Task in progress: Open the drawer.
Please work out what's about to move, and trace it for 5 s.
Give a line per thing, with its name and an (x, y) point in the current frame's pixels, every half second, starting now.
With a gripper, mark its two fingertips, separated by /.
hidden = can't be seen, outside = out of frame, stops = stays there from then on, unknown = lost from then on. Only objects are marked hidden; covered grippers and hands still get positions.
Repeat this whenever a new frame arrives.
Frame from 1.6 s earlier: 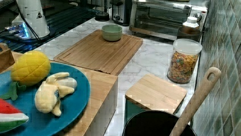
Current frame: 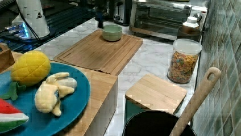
wooden drawer with black handle: (50, 91) (50, 91) (50, 91) (50, 91) (50, 91) (50, 91) (50, 91) (50, 91) (54, 87) (64, 76) (72, 68)
black robot gripper: (101, 28)/(113, 21) (87, 36)/(102, 29) (73, 44)/(91, 37) (68, 52)/(86, 45) (68, 60)/(86, 53) (67, 67)/(86, 61) (65, 73)/(84, 67) (63, 74)/(81, 68) (70, 69)/(87, 64) (81, 59)/(97, 55) (90, 52)/(105, 48)

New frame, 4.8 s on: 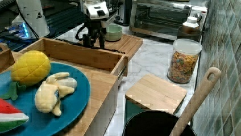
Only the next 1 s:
wooden drawer with black handle: (70, 70) (76, 64) (79, 61)
black robot gripper: (88, 54)/(102, 50) (93, 49)/(108, 45) (95, 46)/(111, 42)

